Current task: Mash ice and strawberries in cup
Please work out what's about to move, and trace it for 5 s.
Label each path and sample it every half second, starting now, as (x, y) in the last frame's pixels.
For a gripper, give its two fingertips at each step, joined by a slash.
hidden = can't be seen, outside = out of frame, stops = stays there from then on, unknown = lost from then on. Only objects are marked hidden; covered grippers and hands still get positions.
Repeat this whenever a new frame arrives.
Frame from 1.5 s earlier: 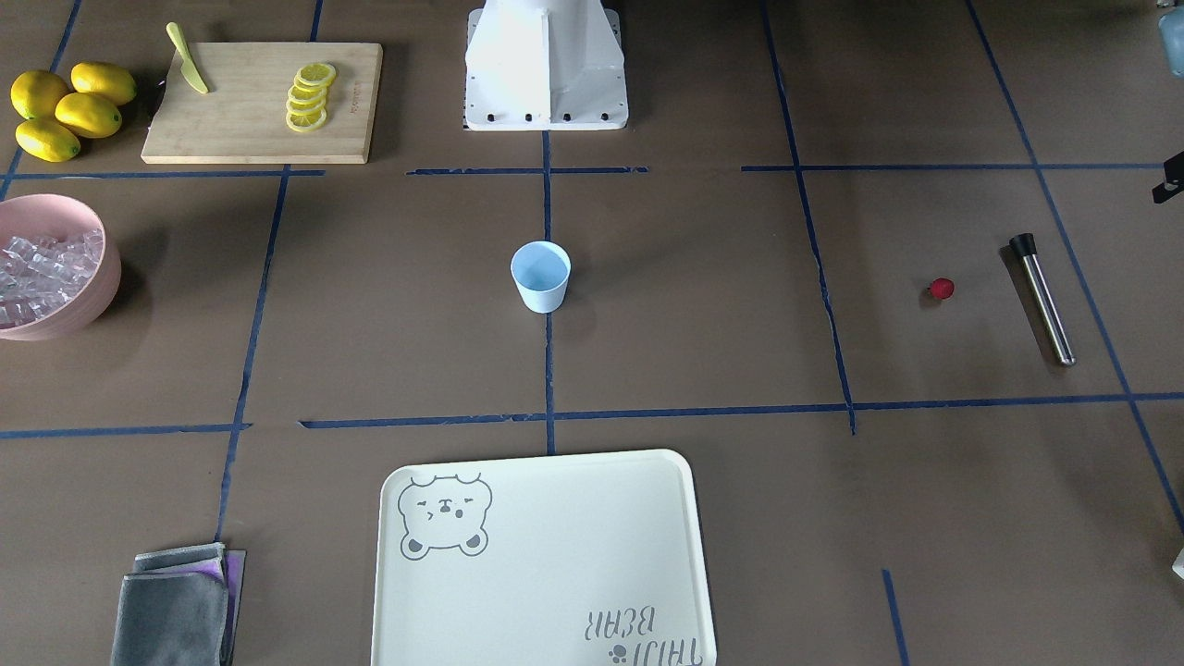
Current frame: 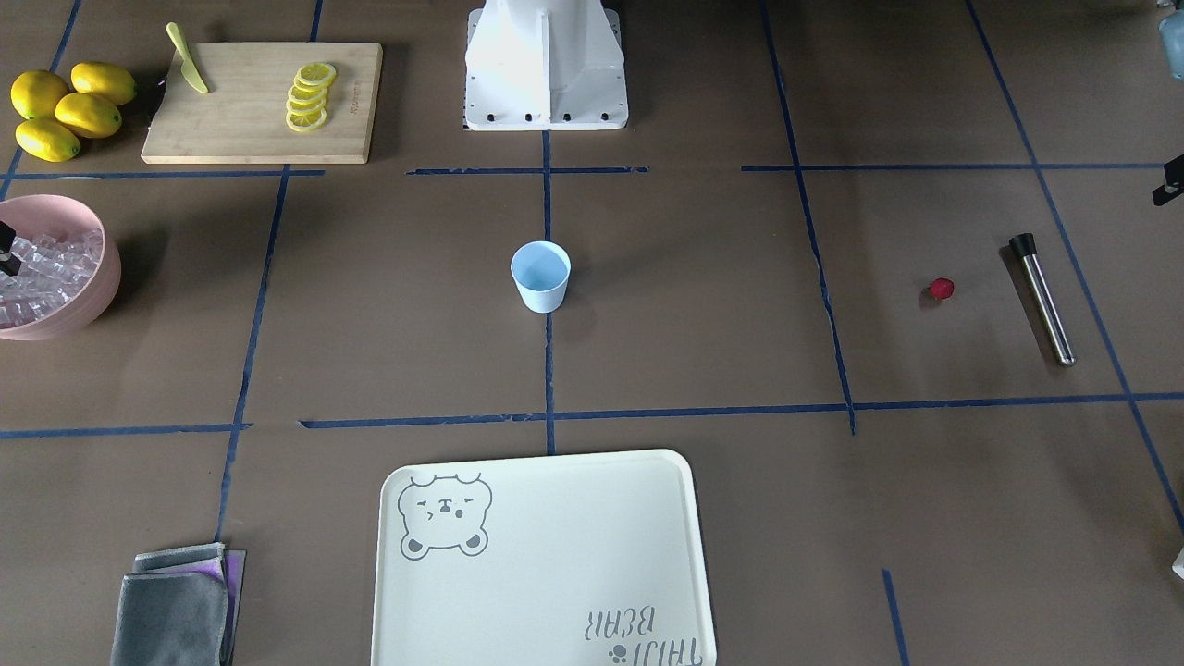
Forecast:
clear ice cube: hidden hidden hidden hidden hidden hidden hidden (196, 301) (317, 282) (439, 263) (534, 252)
robot's right gripper: (16, 270)/outside (27, 277)/outside (28, 282)/outside (25, 282)/outside (14, 279)/outside (8, 277)/outside (94, 298)/(65, 302) (278, 290)/(251, 297) (459, 263)/(434, 267) (538, 245)/(514, 247) (545, 246)/(522, 248)

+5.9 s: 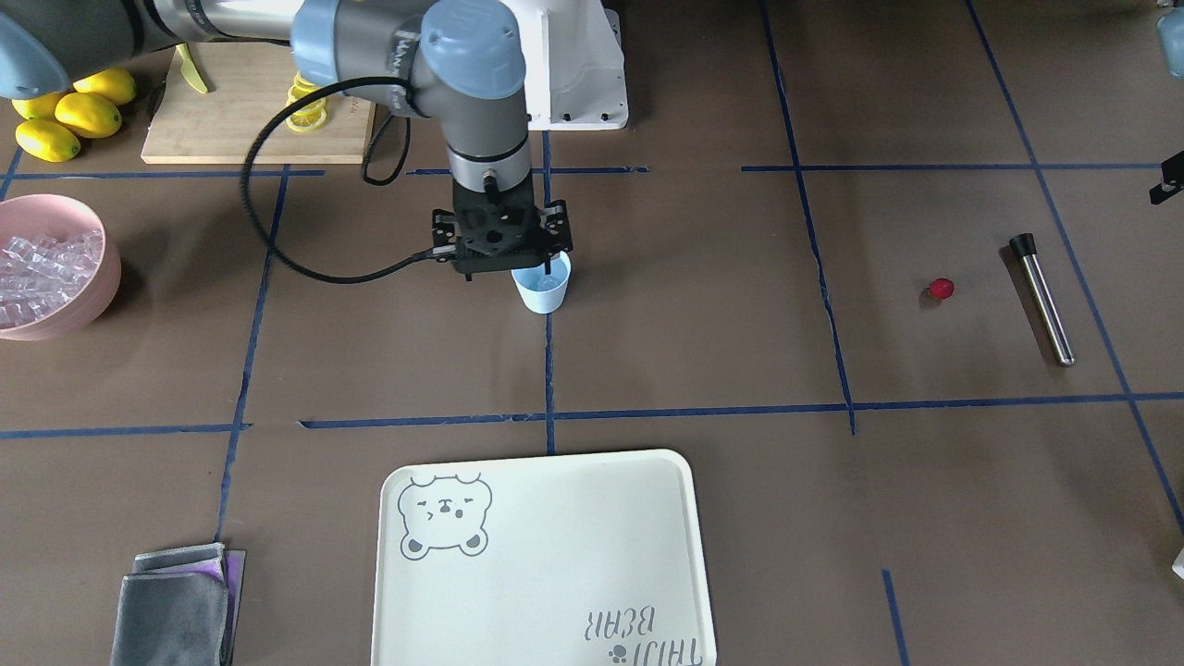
clear ice cube: (44, 263) hidden hidden hidden hidden (44, 263) (44, 263) (44, 263) (53, 269) (70, 284) (88, 299)
robot's right gripper: (536, 270)/(465, 277) (351, 295)/(271, 314) (144, 284)/(60, 317) (50, 255)/outside (60, 252)/outside (75, 251)/(12, 282) (75, 245)/(21, 272) (68, 250)/(38, 266) (62, 254)/(46, 263) (41, 264)/(22, 272) (86, 297)/(65, 303)

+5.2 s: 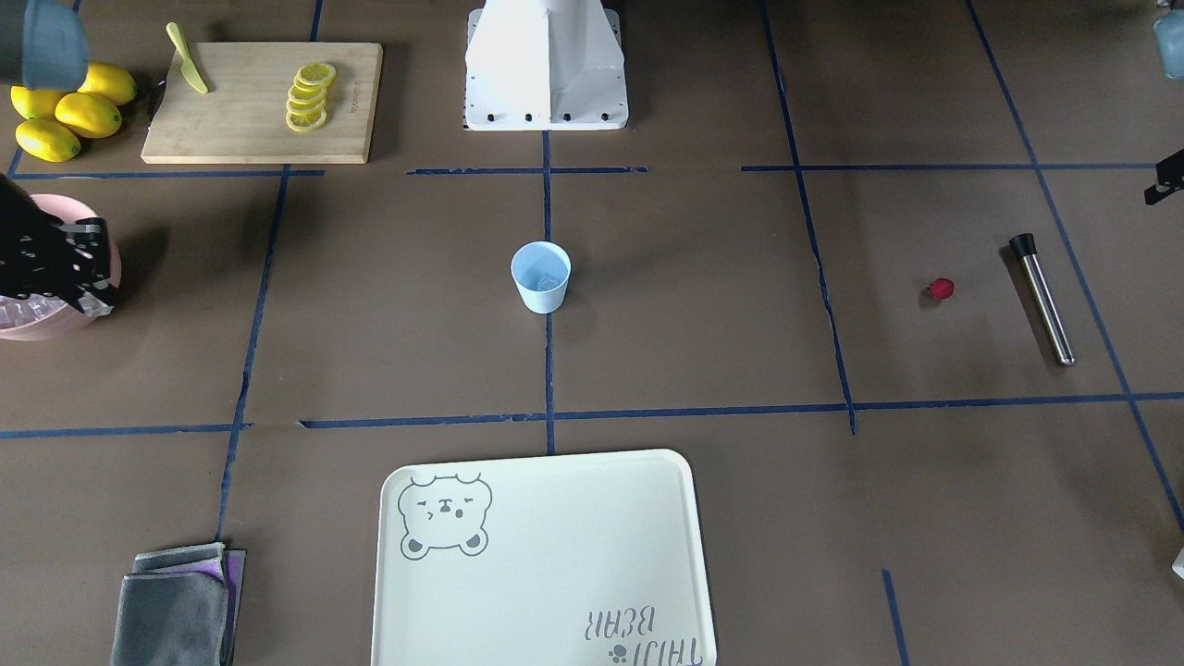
clear ice cube: (94, 303) (301, 274) (421, 259) (483, 253) (540, 250) (544, 271) (546, 283) stops
robot's right gripper: (137, 298)/(116, 304) (329, 274)/(310, 277) (480, 249)/(462, 250) (545, 250)/(528, 250) (552, 250)/(525, 250) (559, 256)/(490, 257) (439, 291)/(363, 303) (232, 279)/(149, 303) (76, 244)/outside (38, 237)/outside (35, 244)/outside

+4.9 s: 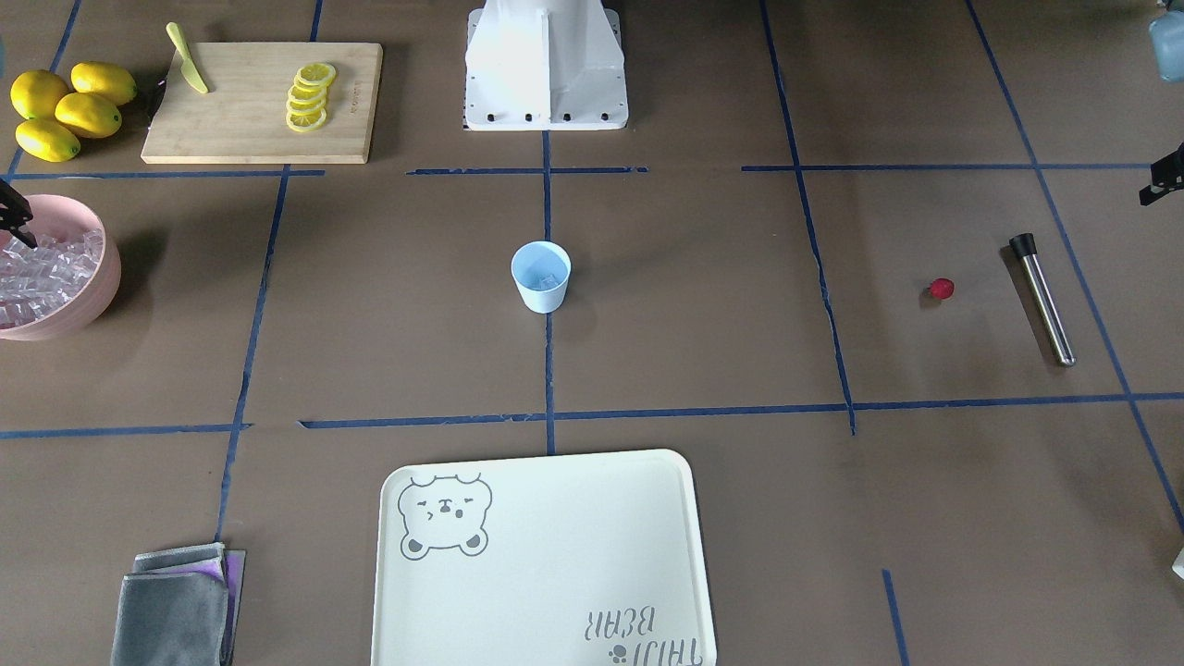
clear ice cube: (43, 292) (43, 292) (43, 292) (43, 292) (43, 292) (43, 292) (301, 274) (494, 263) (515, 270) (536, 278) (540, 279)
robot's right gripper: (34, 243)/outside (46, 238)/outside (48, 235)/outside (38, 242)/(15, 253) (27, 253)/(0, 264) (122, 292)/(93, 302) (369, 279)/(343, 285) (534, 254)/(510, 256) (553, 255)/(530, 256) (566, 249)/(516, 250) (553, 262)/(480, 265)

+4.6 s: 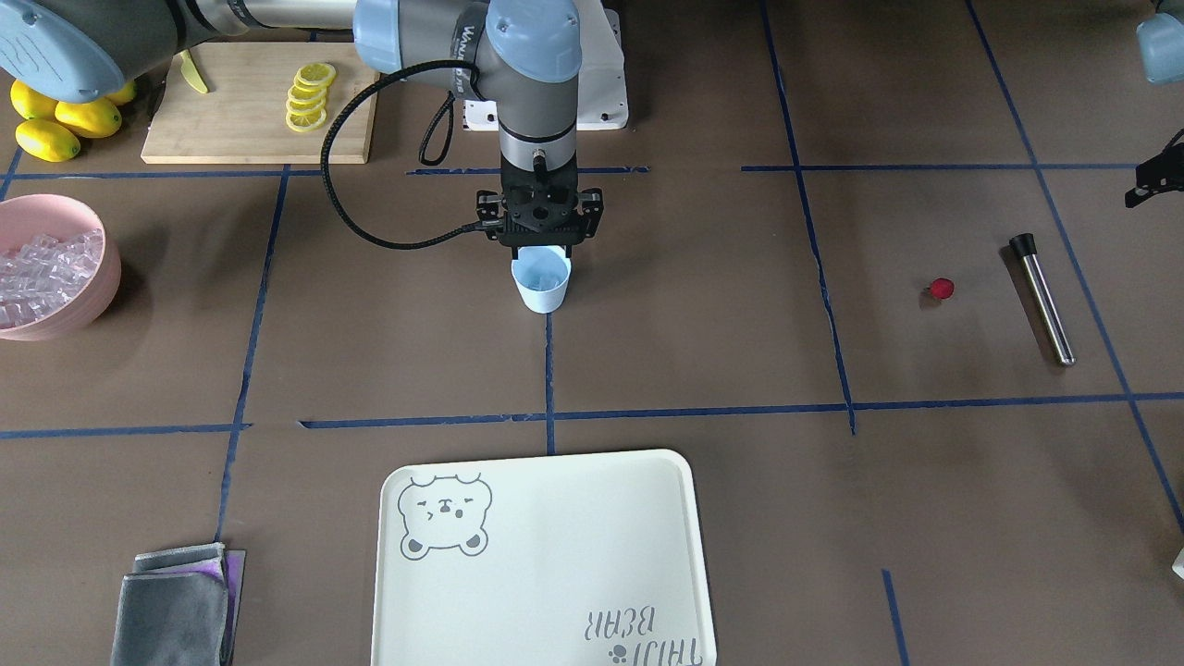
red strawberry: (942, 289) (942, 289) (942, 289) (942, 289) (942, 289) (942, 289) (942, 289) (942, 289) (942, 289) (942, 289) (897, 281)
robot's left gripper: outside/(1129, 201) outside/(1129, 202) outside/(1133, 224) outside/(1133, 246) outside/(1132, 246) (1159, 271)/(1088, 256) (1043, 279)/(978, 269) (988, 278)/(927, 272) (981, 283)/(921, 278) (967, 290)/(920, 286) (941, 290)/(921, 287)
robot's right gripper: (572, 246)/(511, 248) (524, 275)/(449, 280) (285, 342)/(193, 362) outside outside outside stops

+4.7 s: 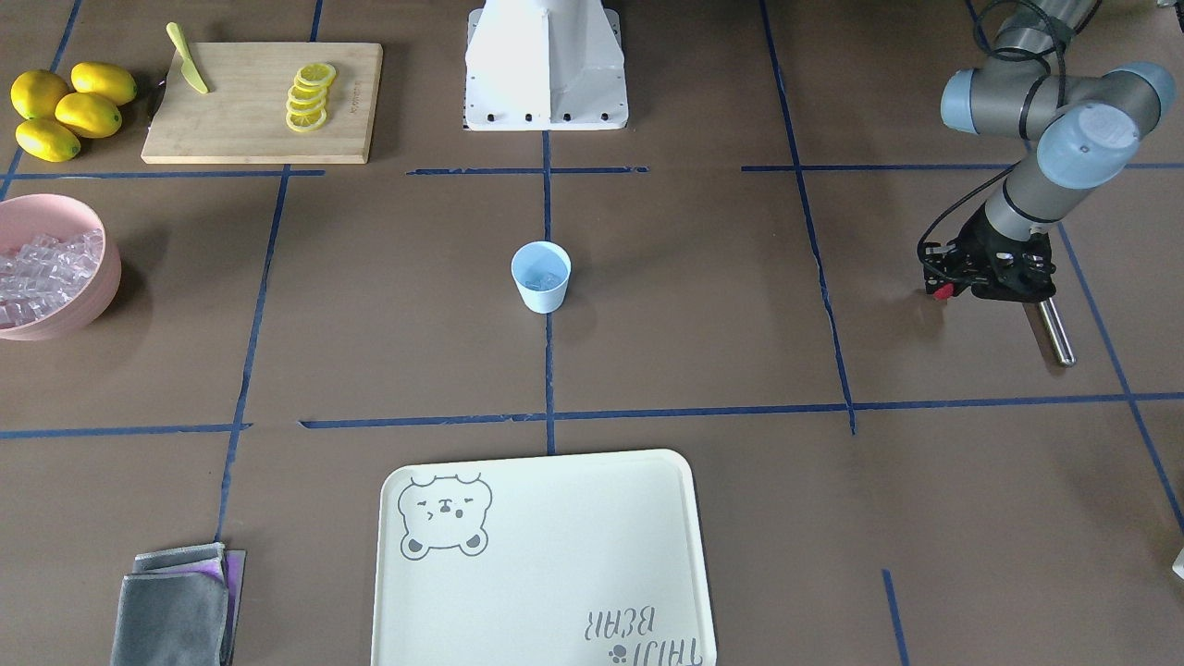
red strawberry: (942, 289) (853, 274) (764, 259) (656, 247) (569, 246) (551, 262) (533, 277) stops
robot's left gripper: (953, 291)/(924, 289) (925, 286)/(904, 282) (825, 274)/(802, 274) (646, 240)/(623, 243) (572, 242)/(549, 247) (553, 242)/(529, 247) (567, 235)/(509, 246) (639, 242)/(569, 248) (876, 266)/(802, 266) (1113, 282)/(1035, 272) (1167, 311)/(1098, 301)

